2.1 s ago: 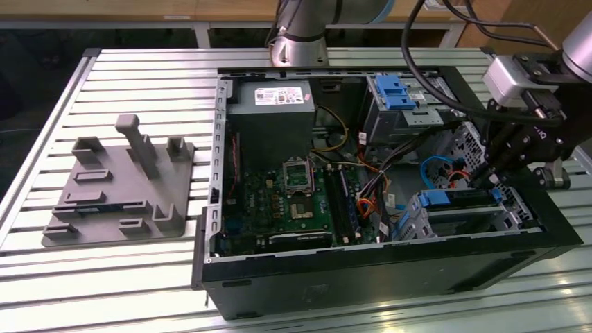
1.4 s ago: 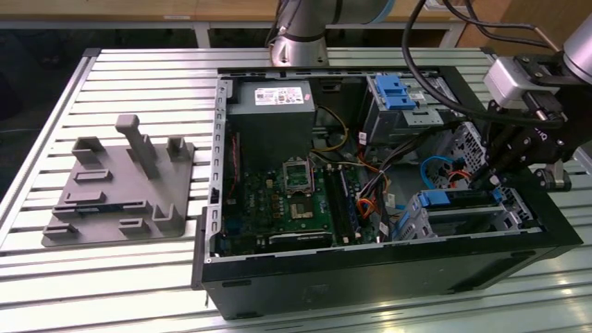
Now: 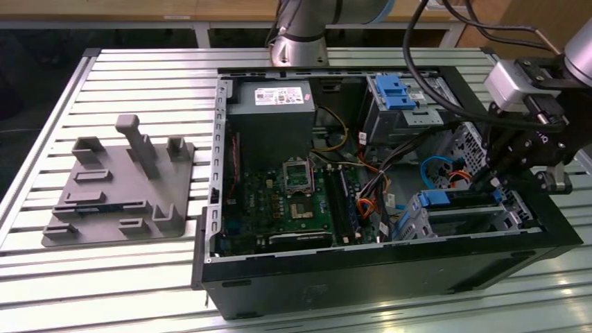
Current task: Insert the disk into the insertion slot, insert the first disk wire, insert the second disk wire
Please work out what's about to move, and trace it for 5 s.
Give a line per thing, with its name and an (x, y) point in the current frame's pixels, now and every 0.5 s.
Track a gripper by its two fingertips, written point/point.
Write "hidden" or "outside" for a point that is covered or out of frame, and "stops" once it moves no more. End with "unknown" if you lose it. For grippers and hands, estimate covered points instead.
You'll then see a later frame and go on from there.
gripper: (480, 188)/(482, 192) (479, 188)/(481, 193) (478, 189)/(480, 193) (478, 190)/(480, 194) (478, 190)/(480, 195) (478, 191)/(480, 195) (477, 193)/(479, 197) (476, 195)/(478, 200) (477, 192)/(481, 200) (482, 181)/(489, 195) (490, 169)/(498, 183)

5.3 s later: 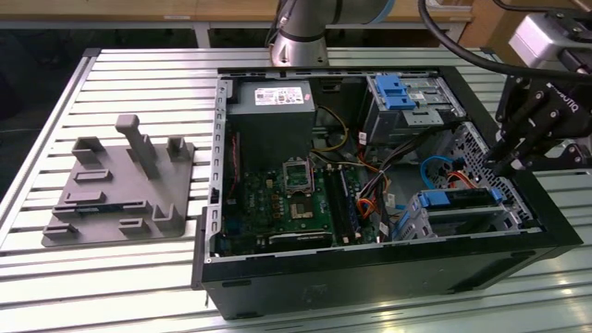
gripper: (492, 162)/(500, 176) (492, 162)/(500, 175) (492, 161)/(500, 175) (492, 161)/(499, 175) (489, 157)/(497, 170) (487, 160)/(495, 172) (479, 156)/(487, 168) (472, 149)/(480, 160) (471, 150)/(480, 161) (468, 150)/(477, 161) (460, 152)/(469, 163)

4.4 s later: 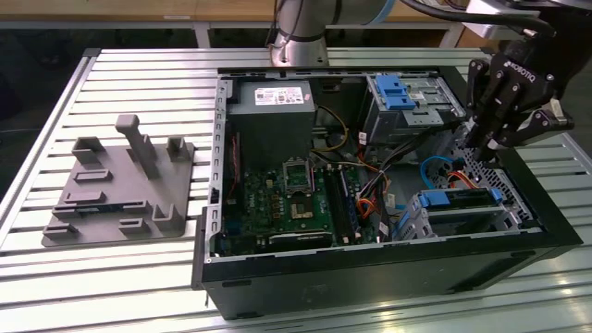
gripper: (469, 150)/(478, 161) (462, 151)/(471, 162) (458, 156)/(467, 166) (455, 160)/(464, 170) stops

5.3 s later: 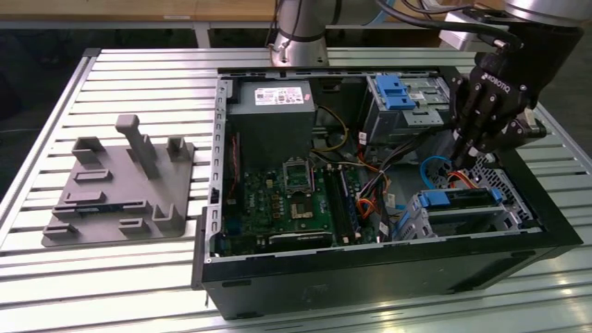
gripper: (453, 161)/(462, 171) (456, 163)/(461, 169) (456, 164)/(461, 170) (456, 166)/(460, 170) (456, 167)/(459, 170) (456, 167)/(459, 170) (461, 165)/(463, 168) (461, 167)/(463, 170) (464, 173)/(466, 177) (464, 177)/(466, 180) (461, 173)/(463, 176)

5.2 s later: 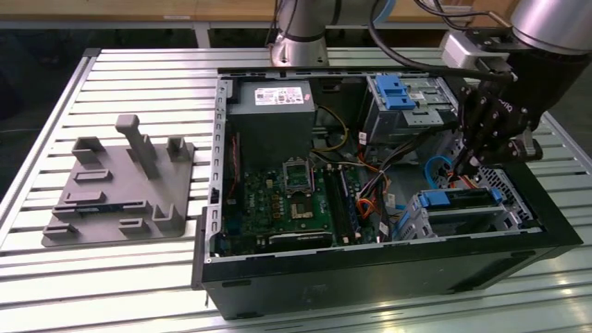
gripper: (460, 171)/(463, 175) (463, 175)/(465, 179) (465, 179)/(467, 183) (465, 182)/(468, 186) stops

